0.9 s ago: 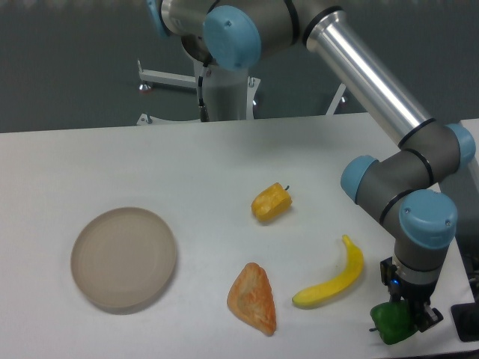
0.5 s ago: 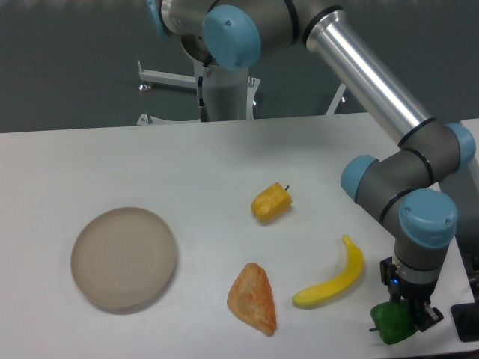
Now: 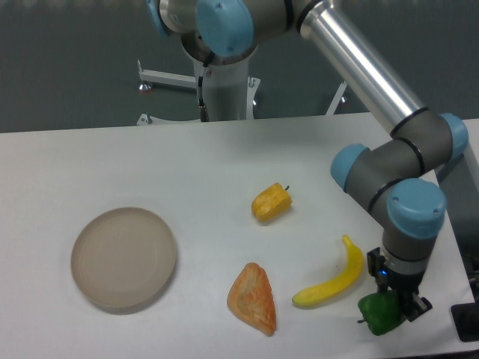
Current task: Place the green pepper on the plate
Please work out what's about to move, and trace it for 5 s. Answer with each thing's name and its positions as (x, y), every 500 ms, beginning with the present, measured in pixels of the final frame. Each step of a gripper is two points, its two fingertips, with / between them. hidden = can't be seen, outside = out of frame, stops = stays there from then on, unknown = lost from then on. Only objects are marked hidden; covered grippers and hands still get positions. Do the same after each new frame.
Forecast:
green pepper: (382, 312) (314, 283) (233, 266) (157, 250) (133, 257) (126, 262) stops
gripper: (400, 312)/(392, 303) (331, 279)/(323, 271) (228, 251)/(219, 245) (169, 242)/(159, 237) (143, 250)/(134, 245) (136, 256)/(127, 251) (136, 255)/(127, 250) (136, 255)/(126, 250) (137, 254)/(124, 247) (138, 255)/(124, 248) (144, 257)/(118, 243)

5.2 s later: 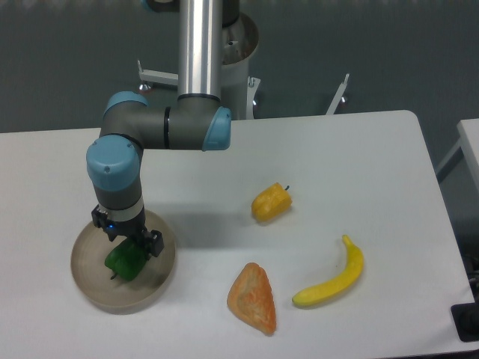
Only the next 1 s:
gripper: (147, 257)/(114, 241) (164, 238)/(129, 220) (229, 217)/(194, 194)

